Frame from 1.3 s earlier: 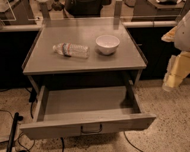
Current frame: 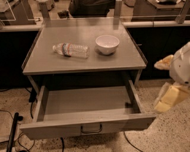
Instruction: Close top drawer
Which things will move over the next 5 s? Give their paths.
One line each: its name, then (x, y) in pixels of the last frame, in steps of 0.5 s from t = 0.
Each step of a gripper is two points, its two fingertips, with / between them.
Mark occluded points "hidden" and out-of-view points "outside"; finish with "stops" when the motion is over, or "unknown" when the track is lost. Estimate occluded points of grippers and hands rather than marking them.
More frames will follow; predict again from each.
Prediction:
gray drawer with metal handle: (88, 110) (88, 110) (88, 110) (88, 110) (88, 110) (88, 110) (88, 110) (88, 110) (88, 110) (88, 110) (88, 106)
robot gripper with yellow fingers: (155, 65)/(156, 110) (145, 93)/(145, 113) (140, 109)/(140, 112) (136, 112)/(136, 116) (128, 119)/(129, 122) (123, 125)/(123, 128) (118, 131)/(119, 135) (117, 133)/(118, 137) (117, 134)/(117, 138) (116, 126)/(114, 140) (115, 117)/(112, 148)

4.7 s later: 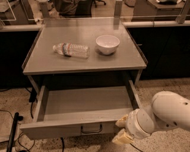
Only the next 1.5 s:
gray drawer with metal handle: (88, 110) (88, 102) (87, 96) (87, 94)
robot gripper with yellow fingers: (116, 123)/(113, 141) (114, 111)/(110, 143) (111, 103)/(107, 125) (107, 101)/(105, 112)

